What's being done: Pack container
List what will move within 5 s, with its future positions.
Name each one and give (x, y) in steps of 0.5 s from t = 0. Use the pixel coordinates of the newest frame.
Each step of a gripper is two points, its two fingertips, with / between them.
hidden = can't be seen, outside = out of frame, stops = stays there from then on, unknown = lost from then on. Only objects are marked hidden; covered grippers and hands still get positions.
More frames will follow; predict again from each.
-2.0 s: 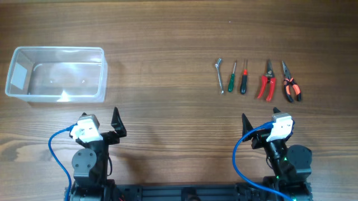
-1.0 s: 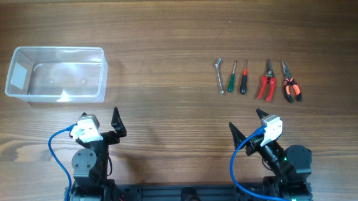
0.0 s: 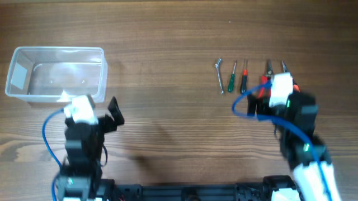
clear plastic container: (57, 75) (57, 75) (57, 75) (57, 75) (57, 75) (57, 75) (56, 75) (55, 78) (75, 80) (115, 78) (149, 72)
robot's left gripper: (84, 104)/(114, 97) (75, 61)/(109, 57) (80, 70)/(113, 66) (81, 67)/(113, 63) (87, 67)/(118, 64) (95, 70)/(120, 67) (85, 72)/(103, 67) (103, 75)/(106, 75) (126, 76)/(126, 76) (167, 76)/(167, 76) (198, 68)/(198, 68)
robot's right gripper: (249, 90)/(279, 85) (249, 65)/(279, 60) (291, 65)/(321, 74) (304, 80)/(329, 91) (309, 74)/(336, 79) (305, 72)/(333, 78) (305, 72)/(331, 80) (304, 73)/(330, 81) stops

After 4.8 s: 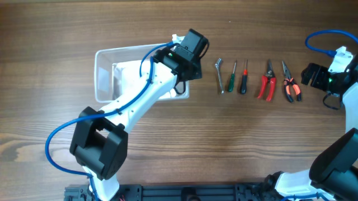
clear plastic container: (142, 73) (159, 70) (160, 72) (160, 74) (160, 74) (160, 74) (160, 74) (160, 71) (160, 68) stops
robot's left gripper: (189, 70)/(189, 70) (206, 73)/(207, 73) (206, 71)/(206, 71) (200, 77)/(218, 74) (203, 62)/(217, 60) (196, 70)/(196, 70) (196, 115)/(196, 115) (199, 110)/(199, 110) (198, 97)/(198, 97) (210, 61)/(227, 78) (83, 38)/(113, 34)

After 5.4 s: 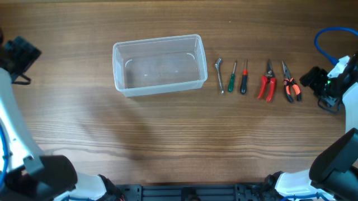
robot's left gripper: (7, 81)/(31, 56) (1, 92)/(22, 65) stops
robot's right gripper: (301, 80)/(317, 93) (308, 70)/(328, 80) (303, 80)/(321, 83) (315, 57)/(341, 65) (319, 51)/(349, 59) (307, 74)/(329, 80) (299, 67)/(321, 70) (296, 75)/(317, 80) (307, 65)/(334, 69) (287, 82)/(306, 83) (280, 89)/(298, 89)

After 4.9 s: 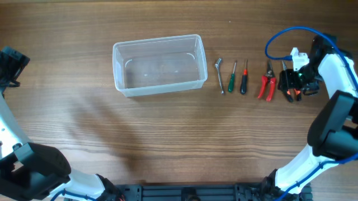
orange and black needle-nose pliers: (291, 83) (291, 83) (291, 83) (291, 83) (287, 61) (255, 20) (189, 42) (145, 58) (148, 63) stops
robot's right gripper: (279, 88)/(297, 88) (282, 89)/(296, 89) (279, 93)/(292, 94) (285, 94)/(285, 94) (292, 78)/(294, 79) (211, 30)/(213, 29) (157, 59)/(157, 57) (157, 61)/(157, 59) (157, 62)/(159, 49) (239, 8)/outside (282, 60)/(305, 70)

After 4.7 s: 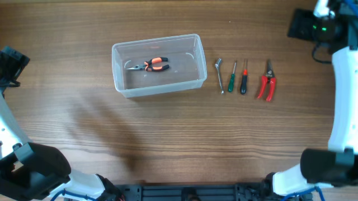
red-handled snips: (268, 82) (268, 82) (268, 82) (268, 82) (268, 82) (269, 64) (269, 47) (230, 43) (164, 46) (167, 55) (176, 60)
robot's right gripper: (293, 27)/(322, 33) (273, 75)/(294, 84) (267, 88)/(285, 96) (269, 85)/(285, 90) (269, 90)/(281, 93) (275, 91)/(276, 92) (272, 78)/(274, 79) (214, 38)/(215, 36) (178, 44)/(178, 41) (179, 51)/(180, 48) (182, 47)/(188, 34)

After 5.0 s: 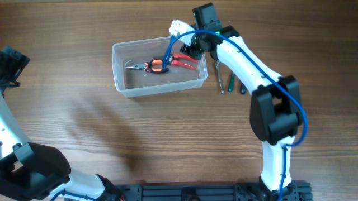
red and black screwdriver: (244, 78) (244, 78) (244, 78) (244, 78) (244, 78) (245, 78) (247, 79) hidden hidden (137, 73) (144, 82)
robot's right gripper: (182, 47)/(188, 34) (242, 23)/(261, 22) (240, 77)/(253, 82) (237, 81)/(249, 86) (241, 81)/(252, 84) (240, 87)/(252, 90) (245, 88)/(248, 89) (247, 69)/(251, 70) (168, 48)/(171, 43) (153, 80)/(153, 76) (158, 80)/(157, 69)

